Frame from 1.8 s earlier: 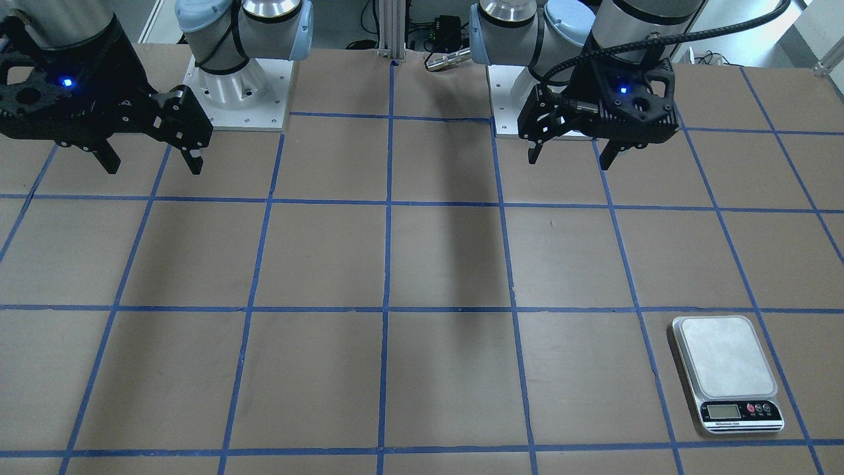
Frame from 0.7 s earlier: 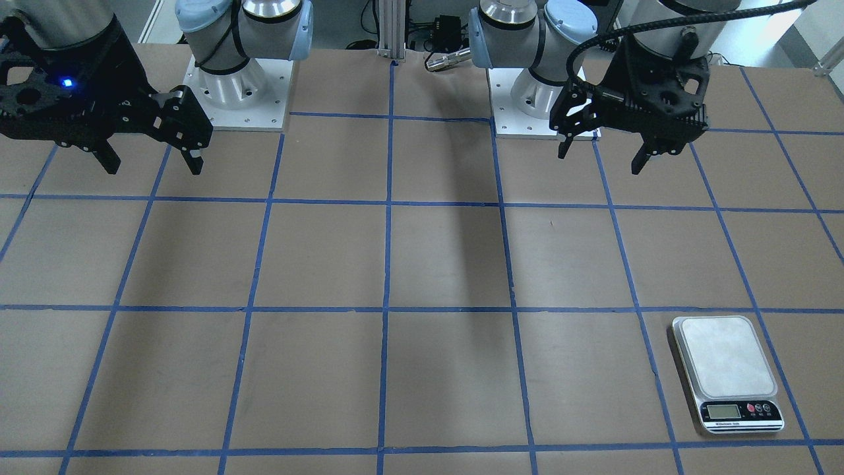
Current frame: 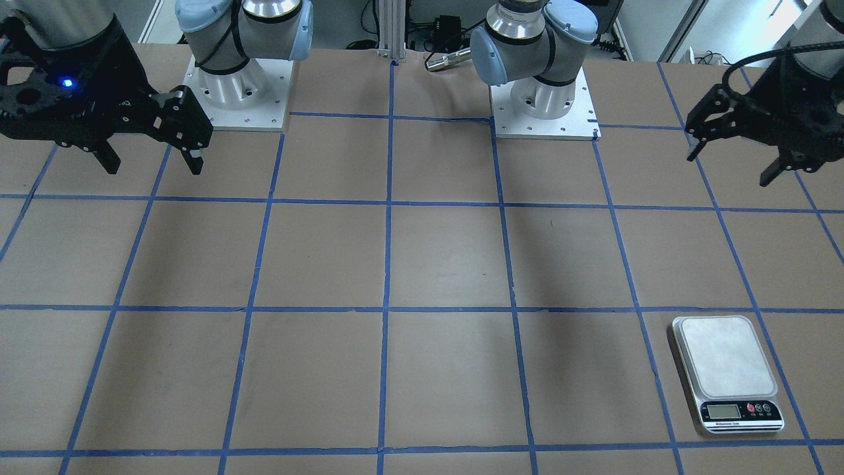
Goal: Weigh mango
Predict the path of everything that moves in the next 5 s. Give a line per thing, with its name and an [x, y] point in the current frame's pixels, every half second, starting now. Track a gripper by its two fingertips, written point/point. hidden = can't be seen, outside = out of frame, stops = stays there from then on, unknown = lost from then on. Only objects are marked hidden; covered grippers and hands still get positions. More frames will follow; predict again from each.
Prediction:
robot's left gripper: [754, 181]/[688, 158] [829, 236]/[766, 206] outside/[828, 254] outside outside outside outside outside outside outside outside

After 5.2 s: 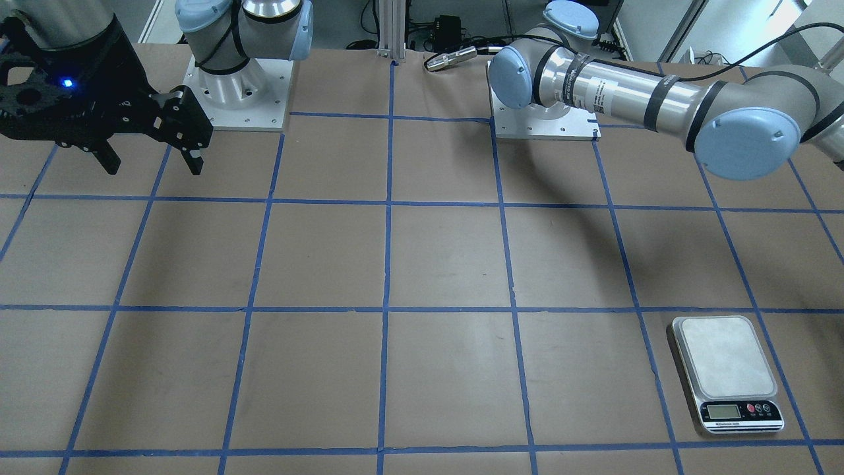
red-yellow mango: hidden hidden hidden hidden [825, 354] [785, 356] [745, 357] stops
robot's left gripper: outside outside outside outside [813, 376]/[795, 341] [761, 383]/[746, 350] [739, 381]/[726, 349] [732, 381]/[719, 345] [751, 380]/[730, 332] [780, 332]/[756, 282] [806, 250]/[778, 200]

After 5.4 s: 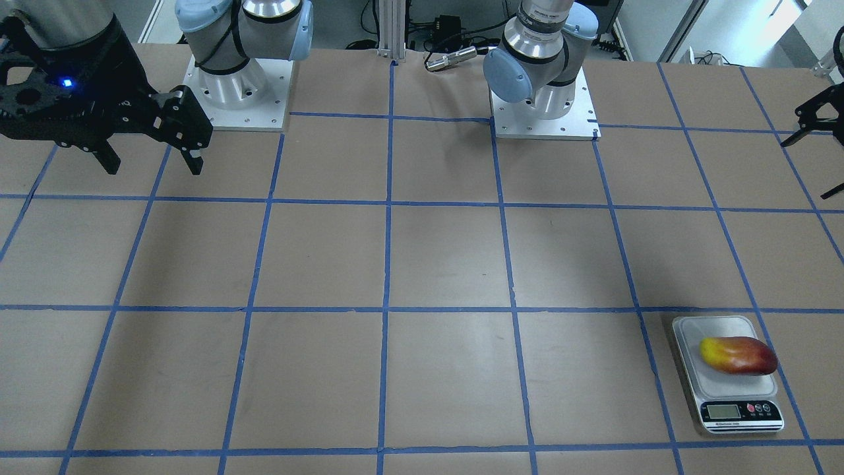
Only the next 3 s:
robot's left gripper: [821, 197]/[784, 149] [793, 169]/[746, 128] [728, 162]/[674, 127] [652, 156]/[594, 129] [603, 151]/[541, 140] [602, 159]/[539, 158] [605, 165]/[541, 164]

